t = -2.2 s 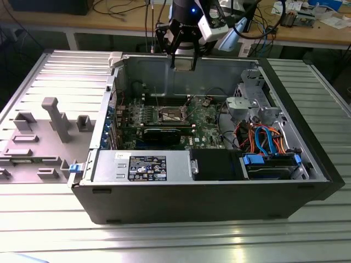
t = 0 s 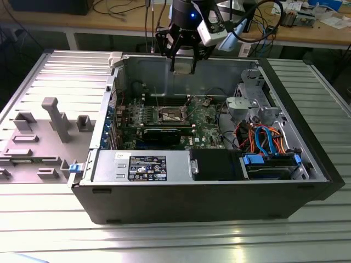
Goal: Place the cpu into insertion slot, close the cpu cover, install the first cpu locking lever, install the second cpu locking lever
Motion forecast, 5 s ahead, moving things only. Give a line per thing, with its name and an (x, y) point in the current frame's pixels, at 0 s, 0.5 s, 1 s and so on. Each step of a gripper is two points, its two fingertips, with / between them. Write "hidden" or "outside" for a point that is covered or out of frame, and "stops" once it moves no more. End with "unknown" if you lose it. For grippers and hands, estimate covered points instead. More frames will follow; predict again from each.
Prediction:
silver square CPU: (183, 68) (182, 69) (182, 70) (182, 71) (182, 72) (182, 72) (182, 73) (182, 73) stops
gripper: (191, 72)/(173, 71) (191, 73)/(173, 72) (191, 74)/(173, 73) (191, 74)/(173, 73) (191, 75)/(173, 74) (191, 75)/(173, 74) (191, 76)/(173, 75) (190, 77)/(173, 76) stops

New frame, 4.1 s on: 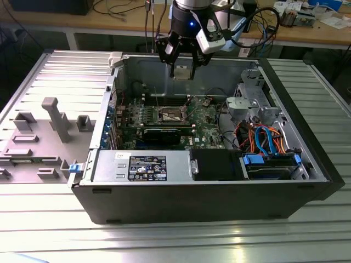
silver square CPU: (182, 74) (181, 75) (181, 76) (180, 76) (179, 77) (179, 78) stops
gripper: (190, 78)/(173, 76) (190, 78)/(173, 77) (190, 79)/(173, 78) (188, 80)/(171, 79) (188, 81)/(171, 79) (187, 82)/(170, 81) stops

